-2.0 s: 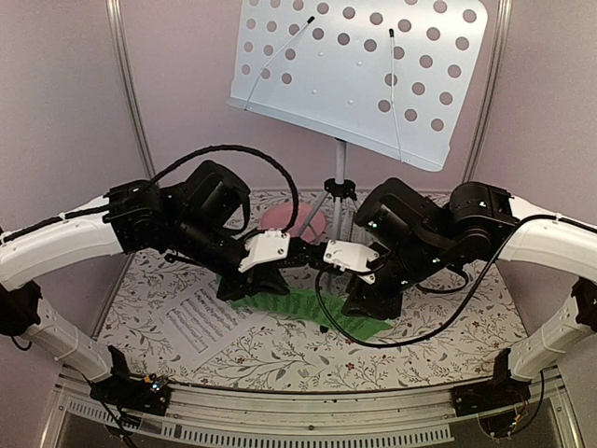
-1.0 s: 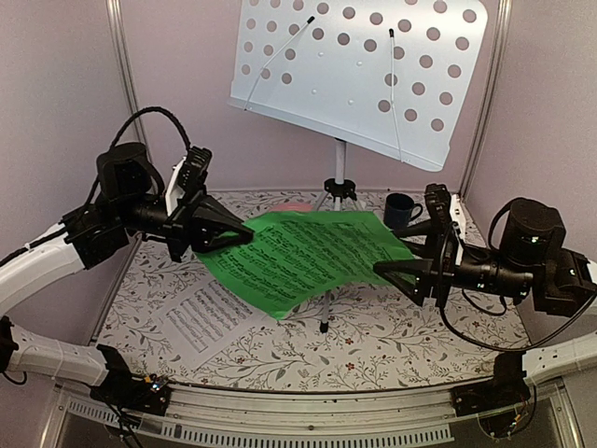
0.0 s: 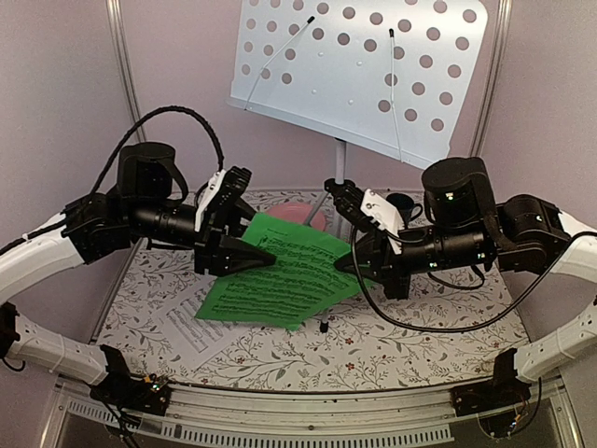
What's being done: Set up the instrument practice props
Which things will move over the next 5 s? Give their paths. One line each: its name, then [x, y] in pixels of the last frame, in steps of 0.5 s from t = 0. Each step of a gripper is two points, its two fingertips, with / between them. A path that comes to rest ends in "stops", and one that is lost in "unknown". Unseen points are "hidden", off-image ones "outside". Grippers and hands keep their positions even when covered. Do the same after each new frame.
green sheet music: [278, 274] [290, 261] [306, 231] [337, 188] [381, 70] [402, 52] [380, 56] [362, 54] [343, 45] [316, 39] [301, 42]
robot's left gripper: [279, 235]/[275, 261] [258, 224]/[258, 224] [263, 192]/[263, 192] [266, 149]/[268, 162] [220, 43]/[237, 51] [269, 53]/[292, 67] [274, 54]/[280, 57] [265, 56]/[266, 56] [270, 54]/[271, 55] [275, 54]/[276, 55] [277, 54]/[278, 55]
robot's right gripper: [335, 265]/[335, 265] [366, 279]/[381, 237] [344, 268]/[352, 238] [382, 183]/[382, 182] [428, 50]/[428, 50] [437, 32]/[437, 32] [421, 34]/[422, 34] [412, 30]/[413, 30] [379, 17]/[380, 17] [363, 1]/[364, 0] [333, 9]/[334, 8]

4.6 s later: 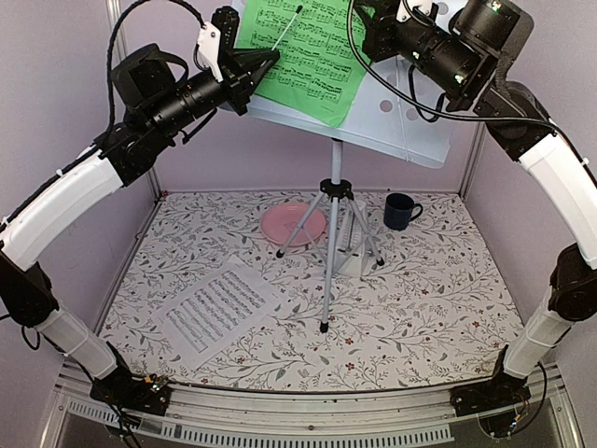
green sheet music: [309, 39] [300, 43] [293, 47] stops
robot's left gripper: [276, 54]/[276, 55] [277, 54]/[278, 55] [278, 55]/[279, 55] [271, 49]/[289, 65] [244, 45]/[272, 66] [215, 78]/[243, 96] [206, 190]/[227, 199] [217, 242]/[228, 243] [225, 246]/[233, 250] [232, 262]/[237, 266] [237, 263]/[240, 267]
robot's right gripper: [355, 0]/[356, 0] [332, 8]/[333, 8] [322, 9]/[322, 8] [318, 12]/[319, 11] [303, 19]/outside outside [380, 76]/[418, 53] [396, 162]/[414, 126] [356, 253]/[362, 209] [346, 266]/[349, 224] [341, 269]/[344, 228]

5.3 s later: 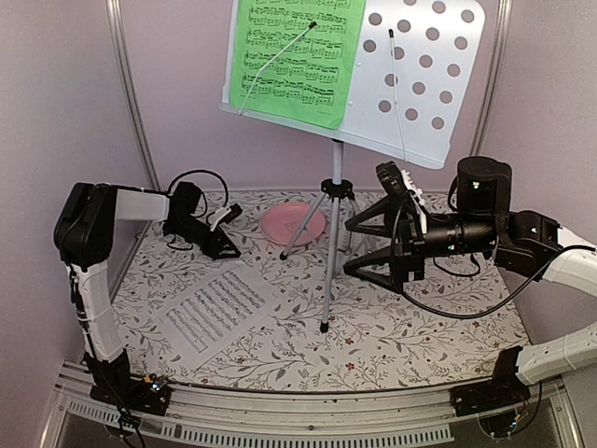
white sheet music: [216, 310] [216, 310] [216, 310] [223, 304] [233, 295] [244, 285] [281, 262] [292, 250] [302, 251] [322, 251] [343, 250]
robot's left gripper: [233, 248]/[238, 255] [235, 247]/[239, 254] [232, 252]/[236, 258] [233, 258]/[236, 263] [228, 254]/[228, 254] [221, 219]/[221, 219] [239, 203]/[239, 203] [233, 200]/[233, 200] [227, 180]/[226, 180] [253, 157]/[252, 169] [270, 178]/[276, 216]
robot's right gripper: [345, 268]/[347, 226] [345, 268]/[347, 227] [344, 269]/[346, 228] [344, 271]/[345, 229] [353, 259]/[360, 221] [347, 263]/[359, 230] [330, 283]/[344, 253] [353, 272]/[370, 240] [357, 251]/[368, 222] [363, 222]/[363, 222] [384, 225]/[384, 225]

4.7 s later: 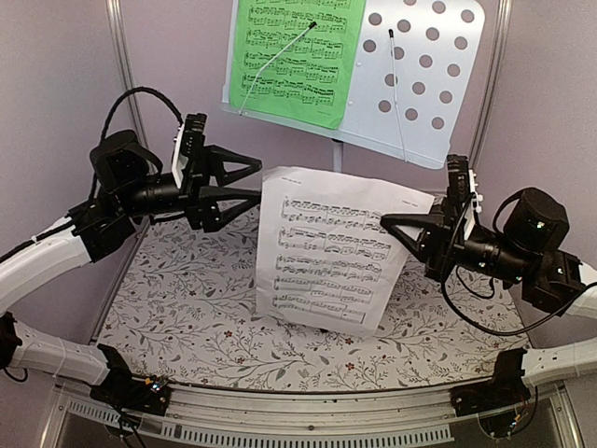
white sheet music: [336, 249] [346, 251] [344, 249] [338, 245] [333, 245] [337, 242] [346, 229] [343, 206] [342, 201] [326, 177] [307, 134]
robot's left gripper: [260, 165]/[261, 197] [260, 180]/[272, 215] [251, 183]/[265, 217] [267, 210]/[266, 248] [278, 231]/[273, 255] [285, 231]/[285, 231] [293, 216]/[293, 216] [292, 203]/[292, 203] [291, 197]/[291, 197] [276, 172]/[276, 172] [259, 135]/[259, 135]
robot's right gripper: [382, 218]/[382, 217] [385, 227]/[385, 227] [380, 224]/[380, 223] [375, 220]/[375, 219] [370, 216]/[370, 215] [383, 206]/[383, 206] [393, 196]/[393, 196] [399, 197]/[404, 184] [397, 201]/[411, 175] [394, 191]/[413, 159] [399, 139]/[426, 121]

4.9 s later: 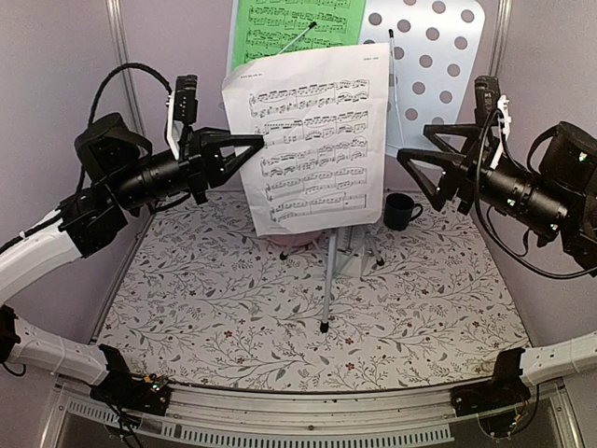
white sheet music: [311, 141] [286, 92] [283, 66] [286, 49] [295, 45] [302, 41] [309, 39] [301, 36] [326, 37] [373, 42] [395, 48]
robot's left gripper: [261, 139]/[261, 139] [234, 90]/[234, 90] [226, 52]/[226, 52] [233, 37]/[233, 37] [242, 36]/[242, 36] [245, 27]/[245, 27] [258, 25]/[258, 25] [243, 22]/[243, 22] [269, 15]/[269, 15] [329, 21]/[329, 21] [354, 26]/[354, 26]
robot's right gripper: [398, 152]/[425, 130] [405, 99]/[426, 96] [387, 79]/[406, 79] [392, 73]/[404, 74] [391, 72]/[396, 72] [391, 71]/[392, 71] [391, 70]/[392, 70] [393, 71]/[394, 71] [390, 71]/[391, 71] [386, 72]/[386, 72] [383, 72]/[384, 72]

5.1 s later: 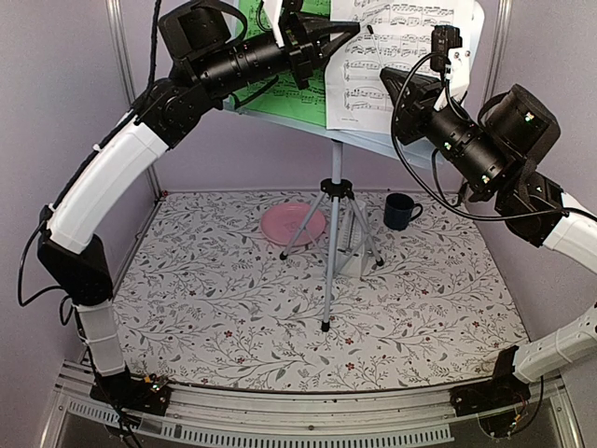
white sheet music: [398, 49] [403, 50] [405, 59] [424, 70] [425, 75] stops
robot's left gripper: [357, 28]/[357, 28] [363, 32]/[363, 32] [355, 31]/[355, 31] [352, 26]/[359, 35] [348, 21]/[360, 36] [329, 23]/[350, 47] [263, 45]/[295, 74] [227, 143]/[254, 166] [256, 224]/[280, 247] [304, 268]/[326, 288] [317, 263]/[341, 274]
robot's right gripper: [383, 72]/[384, 72] [382, 73]/[383, 73] [387, 78]/[387, 78] [378, 80]/[379, 80] [377, 83]/[392, 77] [380, 81]/[407, 71] [409, 88]/[434, 61] [367, 246]/[372, 196] [349, 311]/[360, 277] [375, 268]/[396, 255] [379, 258]/[401, 250]

